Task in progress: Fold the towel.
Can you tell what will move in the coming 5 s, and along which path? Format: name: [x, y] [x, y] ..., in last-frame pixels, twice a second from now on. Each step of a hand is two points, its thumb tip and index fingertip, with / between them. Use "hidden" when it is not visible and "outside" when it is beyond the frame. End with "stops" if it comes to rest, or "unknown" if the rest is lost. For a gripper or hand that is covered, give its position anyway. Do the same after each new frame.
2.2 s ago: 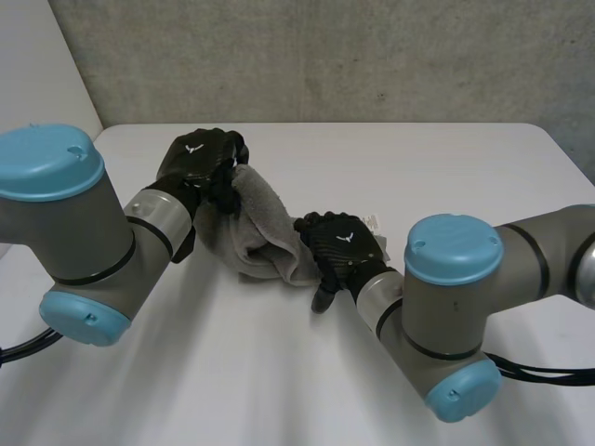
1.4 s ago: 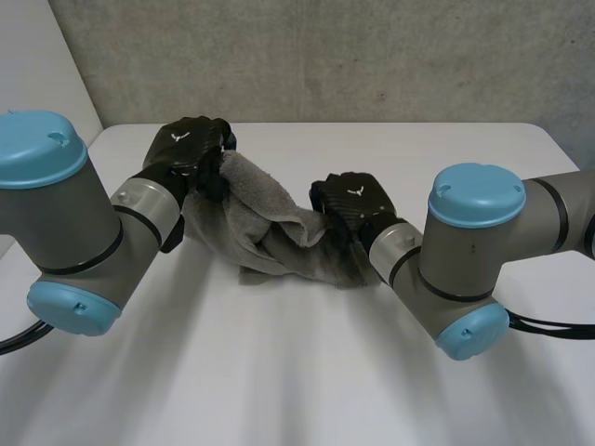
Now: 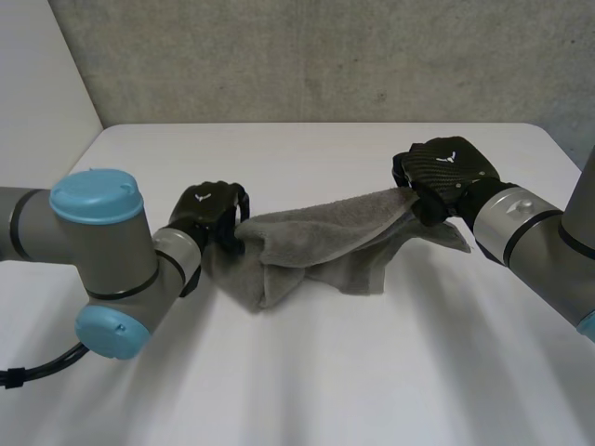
gray towel: [321, 242] [346, 210] [323, 190] [289, 237] [290, 229] [292, 221] [294, 215] [296, 214] [299, 213] [306, 207] [313, 201]
left robot hand: [239, 250]/[244, 221] [221, 216]/[233, 180] [192, 161]/[203, 135] [206, 217]/[218, 192] [233, 251]/[249, 213] [261, 284]/[281, 235] [273, 295]/[293, 242] [262, 272]/[279, 227] [251, 249]/[264, 211] [205, 202]/[215, 170] [149, 150]/[157, 122]
right robot hand: [421, 217]/[402, 186] [471, 171]/[450, 135] [471, 131]/[445, 90] [430, 175]/[402, 142] [429, 191]/[405, 159] [427, 208]/[407, 176] [427, 218]/[409, 186] [428, 218]/[410, 188] [428, 218]/[411, 189] [438, 188]/[417, 159] [451, 151]/[424, 121]

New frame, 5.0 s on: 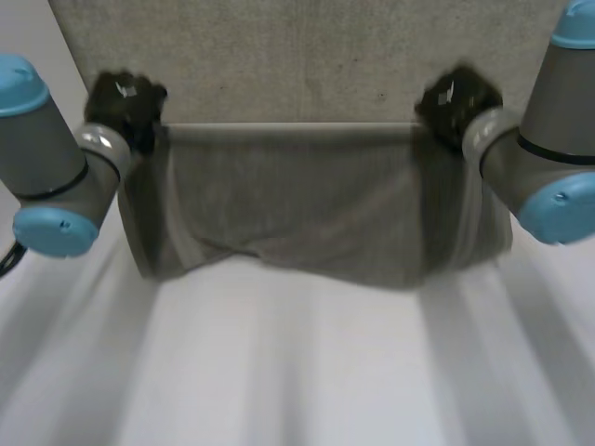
gray towel: [313, 201] [288, 134] [306, 217] [305, 214] [304, 205] [307, 242] [310, 262] [312, 256] [313, 252] [313, 252] [368, 258]
left robot hand: [149, 150]/[157, 122] [129, 124]/[139, 98] [140, 250]/[154, 225] [121, 238]/[133, 214] [112, 217]/[125, 191] [126, 232]/[139, 208] [143, 238]/[157, 205] [163, 233]/[178, 175] [176, 241]/[193, 166] [178, 269]/[196, 188] [171, 266]/[186, 181]
right robot hand: [451, 151]/[424, 121] [444, 155]/[418, 121] [438, 287]/[412, 257] [461, 282]/[435, 248] [501, 233]/[475, 197] [491, 245]/[463, 214] [481, 249]/[451, 215] [469, 241]/[441, 193] [467, 252]/[439, 198] [479, 291]/[450, 242] [556, 279]/[530, 240]

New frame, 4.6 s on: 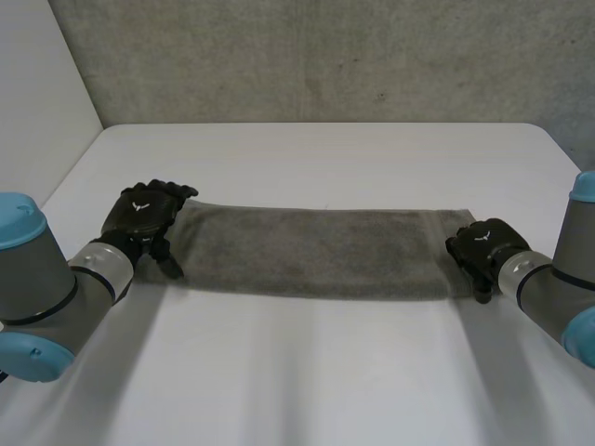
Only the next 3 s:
gray towel: [313, 252] [382, 260] [368, 260] [344, 267] [336, 271] [333, 273] [330, 275]
left robot hand: [178, 275]/[196, 192] [169, 264]/[184, 178] [168, 255]/[181, 166] [171, 256]/[185, 167] [173, 253]/[188, 163] [176, 248]/[190, 156] [178, 243]/[192, 151]
right robot hand: [482, 299]/[452, 251] [575, 274]/[549, 237] [398, 222]/[370, 184] [355, 243]/[316, 180] [363, 258]/[320, 189] [370, 267]/[327, 198] [376, 274]/[332, 205]

